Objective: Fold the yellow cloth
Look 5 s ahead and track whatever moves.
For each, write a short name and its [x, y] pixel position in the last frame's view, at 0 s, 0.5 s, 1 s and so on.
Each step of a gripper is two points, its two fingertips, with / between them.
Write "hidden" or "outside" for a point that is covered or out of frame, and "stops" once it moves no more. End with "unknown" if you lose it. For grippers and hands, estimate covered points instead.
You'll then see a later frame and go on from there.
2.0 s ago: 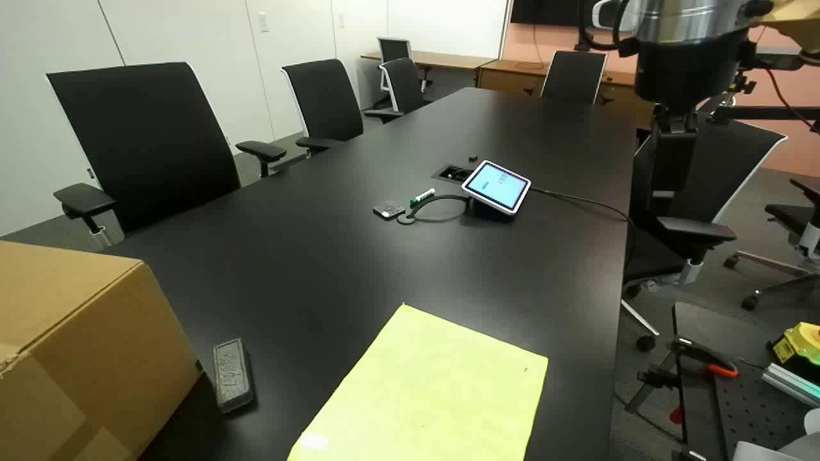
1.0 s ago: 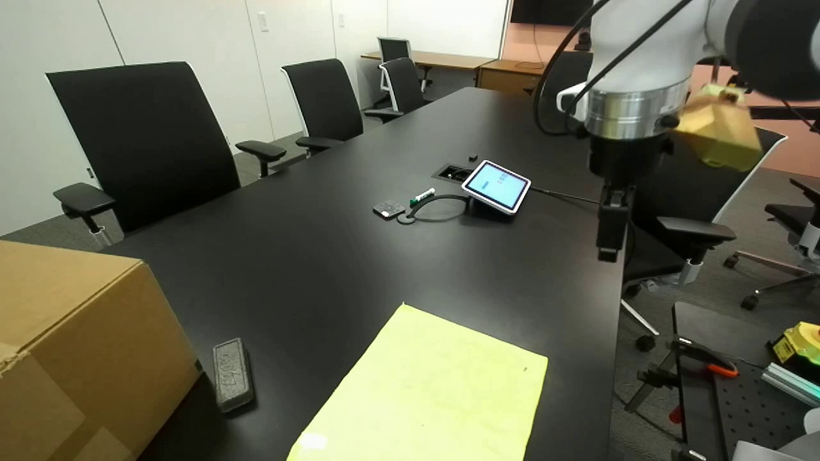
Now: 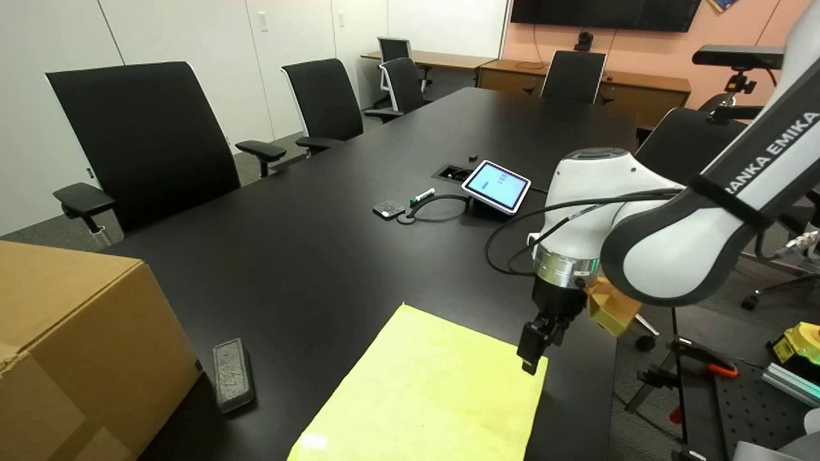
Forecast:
gripper: [553, 342]/[530, 369] [545, 371]/[519, 395] [568, 368]/[544, 394] [567, 355]/[539, 376] [540, 340]/[509, 356] [532, 337]/[501, 351] [527, 331]/[496, 346] [522, 341]/[494, 359] [532, 345]/[505, 365] [538, 350]/[513, 374] [535, 363]/[518, 381]

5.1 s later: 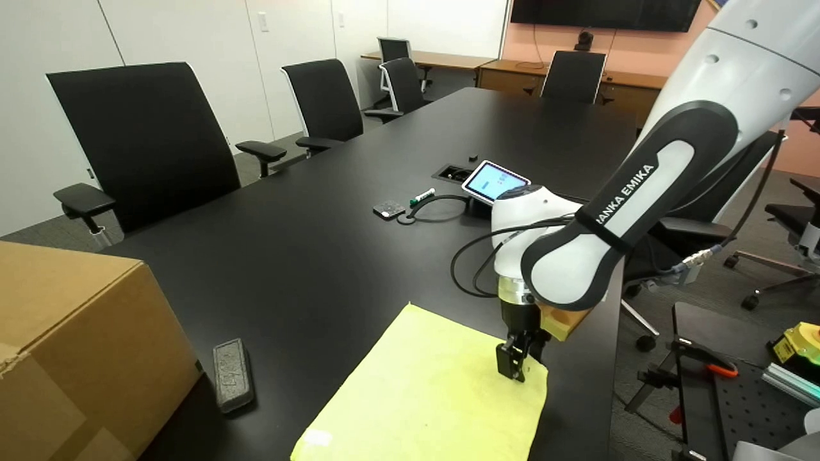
gripper: [534, 365]/[520, 381] [534, 379]/[532, 383] [534, 371]/[531, 375] [513, 347]/[510, 351] [482, 306]/[480, 309] [460, 299]/[457, 302] [440, 302]/[434, 309] [438, 284]/[416, 305] [424, 300]/[404, 336] [425, 322]/[418, 368] [441, 341]/[441, 390]

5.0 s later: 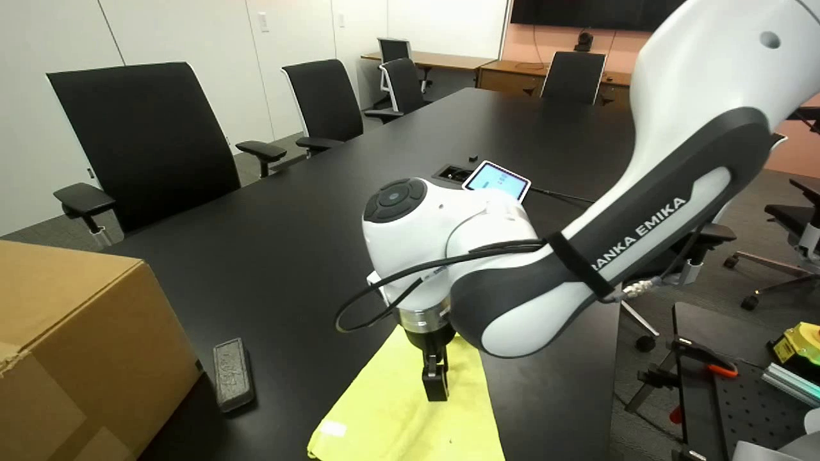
gripper: [441, 341]/[441, 390] [459, 346]/[464, 396] [449, 354]/[466, 404] [452, 365]/[478, 413] [450, 372]/[488, 413] [459, 405]/[503, 448] [466, 439]/outside [479, 446]/outside [480, 445]/outside [487, 456]/outside [498, 452]/[500, 455]

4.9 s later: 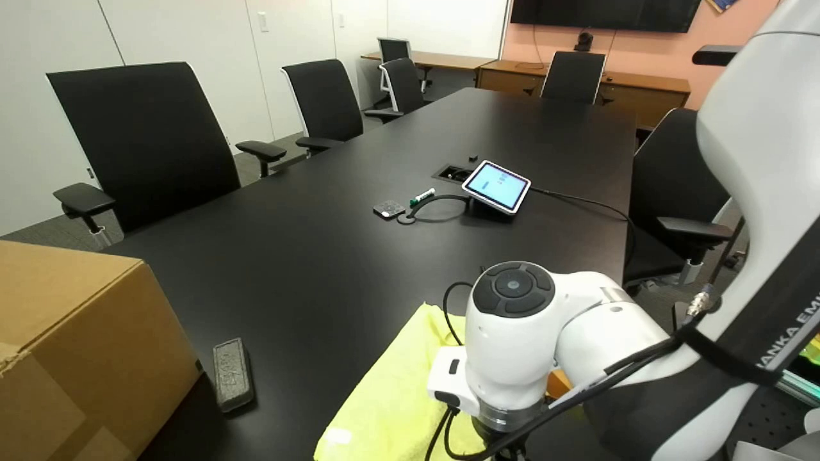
yellow cloth: [422, 408] [427, 402] [419, 393] [409, 392] [401, 396] [396, 402] stops
gripper: [493, 460]/outside [505, 414]/[507, 417] [475, 359]/[477, 361] [423, 348]/[425, 350] [376, 375]/[379, 376] [347, 409]/[350, 410] [330, 416]/[353, 421] [333, 347]/[376, 368] [407, 271]/[437, 302] [493, 254]/[514, 292] [580, 260]/[595, 306]

